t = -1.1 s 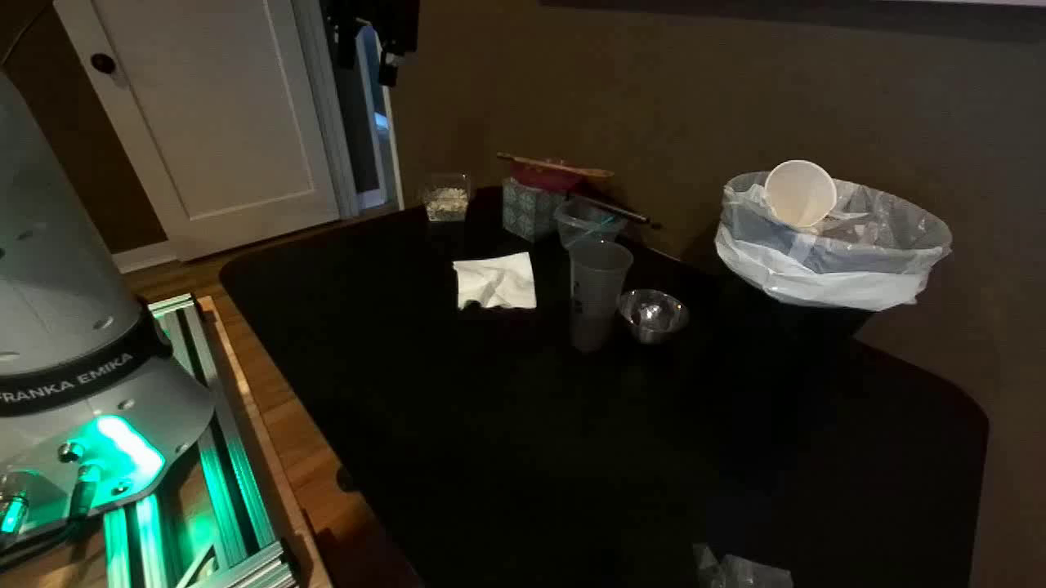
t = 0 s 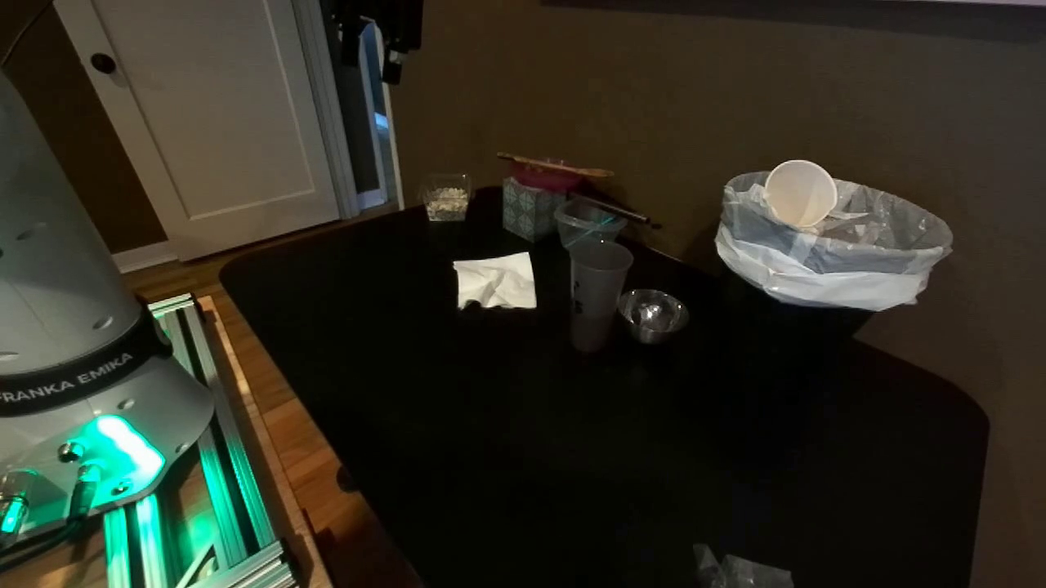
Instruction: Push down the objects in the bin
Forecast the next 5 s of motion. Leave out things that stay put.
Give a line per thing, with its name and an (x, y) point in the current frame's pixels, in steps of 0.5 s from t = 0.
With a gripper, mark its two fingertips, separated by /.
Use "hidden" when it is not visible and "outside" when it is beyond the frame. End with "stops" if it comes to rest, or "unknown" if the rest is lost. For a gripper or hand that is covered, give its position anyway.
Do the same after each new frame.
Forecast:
white paper cup: (798, 196) (798, 196) (798, 196) (798, 196) (798, 196) (798, 196) (798, 196) (798, 196) (799, 196) (803, 210) (794, 220)
black robot gripper: (350, 64)/(392, 83) (457, 51)/(495, 66) (602, 72)/(641, 80) (643, 80)/(700, 75) (664, 85)/(737, 71) (684, 102)/(762, 88) (719, 137)/(801, 124) (742, 162)/(818, 150) (757, 188)/(829, 178) (777, 196)/(816, 190) (792, 205)/(801, 203)

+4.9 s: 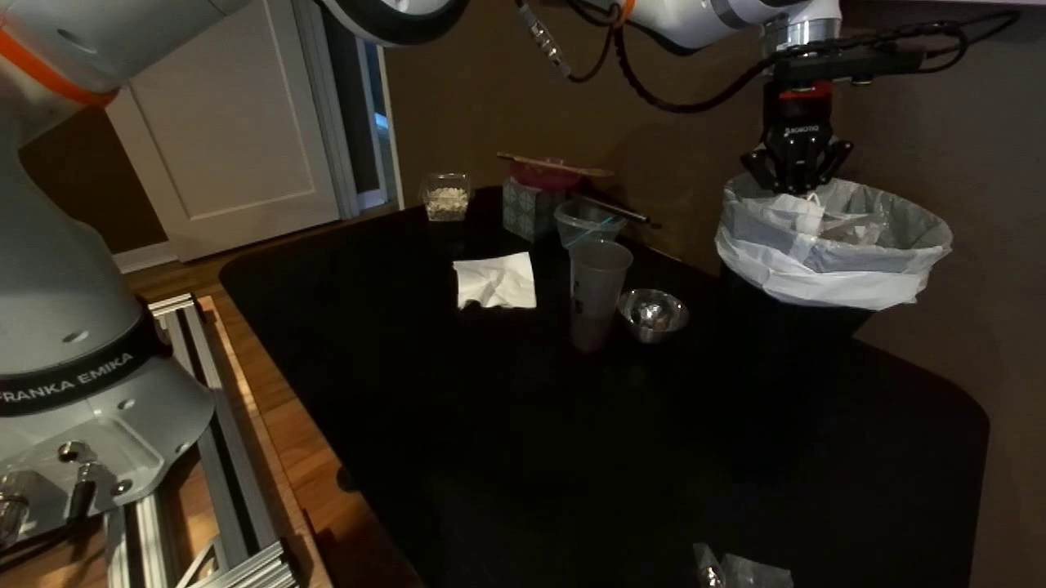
white paper cup: (796, 217) (791, 227) (793, 222) (798, 220) (799, 220) (799, 220) (799, 220) (799, 220) (799, 220) (788, 230) (788, 245)
black robot gripper: (794, 201)/(804, 199) (784, 215)/(795, 213) (776, 209)/(806, 206) (760, 170)/(824, 165) (721, 151)/(797, 158) (746, 152)/(788, 159) (778, 150)/(794, 154) (792, 167)/(800, 169) (807, 193)/(816, 194) (805, 218)/(813, 220) (796, 232)/(804, 234)

